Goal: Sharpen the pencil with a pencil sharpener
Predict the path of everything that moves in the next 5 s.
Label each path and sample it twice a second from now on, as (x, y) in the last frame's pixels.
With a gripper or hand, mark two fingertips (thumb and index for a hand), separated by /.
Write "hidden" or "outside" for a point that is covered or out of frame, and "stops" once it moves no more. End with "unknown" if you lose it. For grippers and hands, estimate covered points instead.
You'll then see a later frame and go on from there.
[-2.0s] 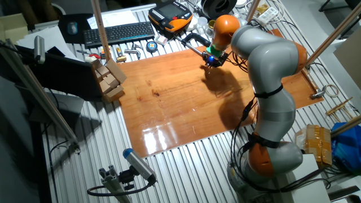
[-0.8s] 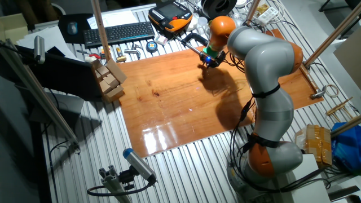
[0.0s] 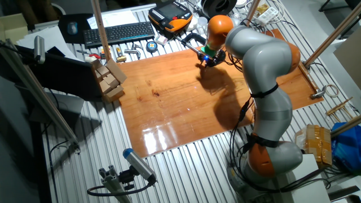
gripper: (201, 65)/(205, 67) (200, 64)/(204, 66) (200, 63)/(203, 66) (199, 62)/(203, 65) (199, 62)/(200, 63) (199, 60)/(201, 61) (200, 59)/(201, 60) (201, 58)/(203, 59) (202, 58)/(204, 59) (204, 58)/(205, 59) (205, 59)/(207, 60)

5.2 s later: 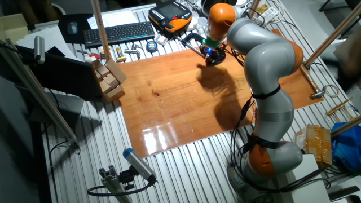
gripper: (204, 59)/(208, 61) (205, 59)/(209, 62) (206, 60)/(210, 62) (207, 61)/(211, 64) (207, 64)/(211, 66) (207, 65)/(211, 68) (206, 65)/(210, 68) (204, 65)/(208, 68) stops

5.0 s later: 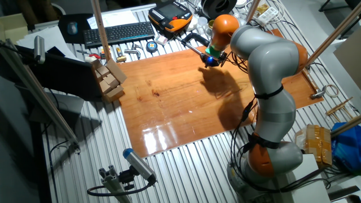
gripper: (205, 67)/(205, 67) (205, 67)/(205, 67) (205, 67)/(205, 67) (205, 67)/(205, 67) (205, 67)/(205, 67) (206, 66)/(206, 66) (207, 64)/(207, 64) (207, 59)/(207, 59) (208, 54)/(208, 54) stops

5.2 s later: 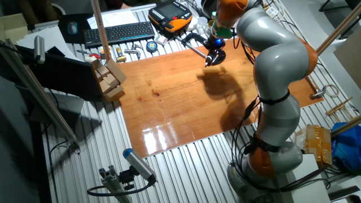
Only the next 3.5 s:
human hand: (131, 6)/(129, 8) (131, 6)/(129, 8) (131, 6)/(129, 8) (132, 6)/(130, 8) (132, 6)/(130, 8) (130, 7)/(128, 9) (137, 14)/(137, 19) (143, 18)/(143, 26)
gripper: (209, 53)/(209, 53) (209, 53)/(209, 53) (210, 54)/(210, 54) (210, 61)/(210, 61) (212, 64)/(212, 64) stops

